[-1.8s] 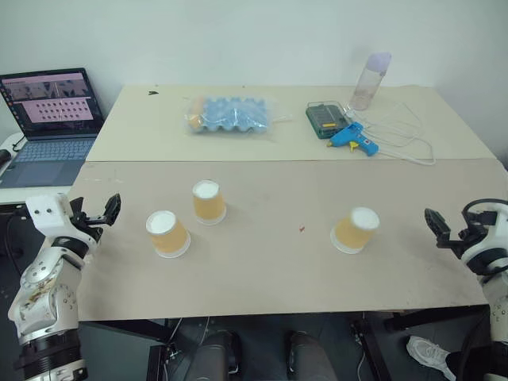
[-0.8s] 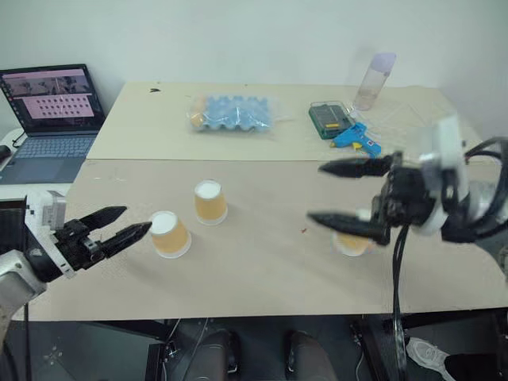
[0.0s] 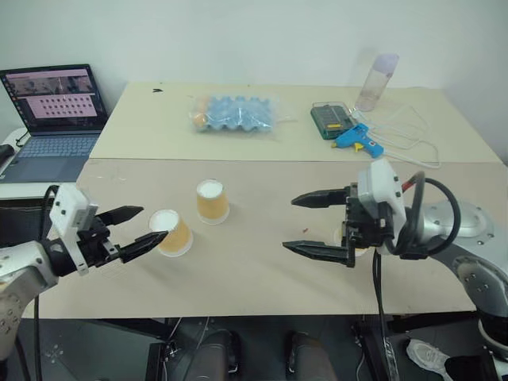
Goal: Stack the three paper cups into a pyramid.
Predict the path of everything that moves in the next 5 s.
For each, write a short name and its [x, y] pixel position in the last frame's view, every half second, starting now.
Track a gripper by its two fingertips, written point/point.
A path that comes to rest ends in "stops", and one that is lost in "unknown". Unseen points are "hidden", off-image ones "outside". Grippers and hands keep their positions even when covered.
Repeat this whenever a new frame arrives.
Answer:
yellow paper cup: [171, 233] [171, 233] [172, 232] [220, 244] [284, 241] [314, 227] [317, 221] [314, 217] [312, 216] stops
yellow paper cup: [213, 202] [213, 202] [213, 202] [214, 201] [219, 200] stops
yellow paper cup: [358, 233] [358, 233] [358, 233] [360, 233] [365, 235] stops
left gripper: [144, 208]/[168, 232] [164, 207]/[186, 230] [173, 209]/[194, 227] [229, 224]/[241, 246] [299, 224]/[307, 246] [327, 214]/[336, 233] [327, 208]/[336, 229] [329, 152]/[349, 182] [264, 135]/[296, 159] [176, 167]/[212, 178] [193, 187]/[223, 199]
right gripper: [282, 244]/[291, 202] [282, 240]/[293, 198] [283, 238]/[296, 197] [294, 230]/[308, 190] [307, 220]/[326, 179] [313, 216]/[336, 175] [315, 215]/[338, 174] [313, 212]/[336, 172] [320, 203]/[344, 167] [335, 193]/[360, 162] [347, 195]/[372, 169]

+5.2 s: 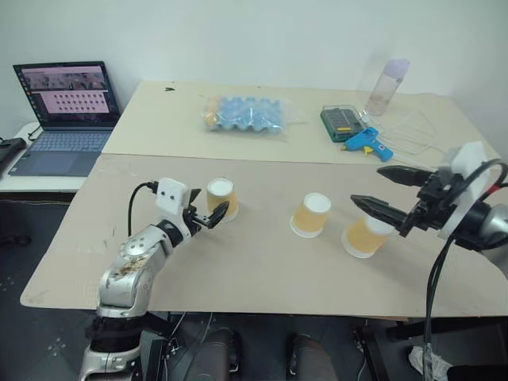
yellow paper cup: [221, 199] [220, 198] [221, 196] [244, 202] [266, 209] [284, 214] [284, 214] [284, 214] [280, 213] stops
yellow paper cup: [367, 234] [366, 233] [367, 234] [368, 234] [369, 235] [370, 235] [370, 235] [369, 236] [363, 232] [358, 228] [356, 225]
left gripper: [201, 189]/[229, 201] [214, 167]/[242, 183] [220, 171]/[237, 181] [248, 178]/[261, 191] [275, 185]/[285, 201] [297, 190]/[303, 212] [281, 177]/[286, 206] [264, 164]/[269, 200] stops
right gripper: [350, 196]/[376, 170] [353, 198]/[381, 172] [354, 197]/[383, 171] [355, 196]/[385, 170] [356, 195]/[388, 168] [357, 193]/[391, 167] [368, 211]/[401, 189] [380, 230]/[412, 212] [379, 239]/[411, 227] [357, 232]/[387, 220] [345, 218]/[375, 207]

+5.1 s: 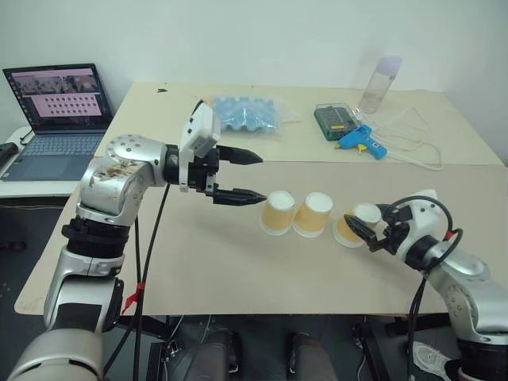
yellow paper cup: [356, 225] [358, 204] [363, 131] [308, 171] [305, 180] [302, 182] [302, 186] [302, 186] [306, 186] [299, 186] [299, 186]
left gripper: [264, 160]/[267, 198] [263, 161]/[267, 198] [260, 163]/[265, 199] [264, 163]/[268, 200] [261, 163]/[268, 199] [261, 163]/[268, 199] [261, 163]/[268, 199] [261, 163]/[268, 199] [207, 134]/[231, 156] [92, 176]/[131, 173] [73, 189]/[109, 183]
right gripper: [344, 215]/[373, 205] [346, 195]/[373, 184] [350, 125]/[383, 102] [296, 170]/[317, 143] [293, 179]/[311, 152] [291, 183]/[308, 153] [289, 187]/[306, 156] [291, 167]/[305, 135] [378, 87]/[411, 72] [385, 185]/[420, 182] [384, 197]/[418, 198]

